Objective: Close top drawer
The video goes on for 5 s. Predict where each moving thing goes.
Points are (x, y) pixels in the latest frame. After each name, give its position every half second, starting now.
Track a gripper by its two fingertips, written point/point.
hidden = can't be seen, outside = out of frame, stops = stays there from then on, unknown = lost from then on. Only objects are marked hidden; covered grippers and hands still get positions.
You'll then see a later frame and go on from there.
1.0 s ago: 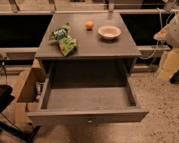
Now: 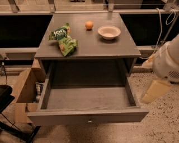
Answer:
grey wooden drawer: (89, 93) (89, 93) (89, 93) (89, 93) (89, 90) (88, 86) (88, 84) (88, 81) (88, 77) (88, 74) (88, 72)
robot gripper: (142, 66)/(142, 102) (137, 93)/(139, 117) (131, 119)/(137, 132) (125, 136)/(132, 141) (118, 126)/(124, 131) (113, 115)/(119, 119) (110, 109)/(115, 113) (107, 104)/(113, 107) (107, 100)/(112, 103) (107, 95)/(112, 97) (108, 91)/(113, 93)

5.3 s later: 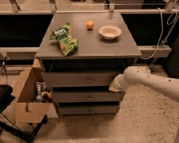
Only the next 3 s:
robot gripper: (109, 88)/(114, 90) (109, 84)/(115, 86) (110, 83)/(116, 85) (111, 87)/(116, 89) (112, 97)/(116, 99) (127, 101)/(132, 103) (143, 104)/(147, 106)

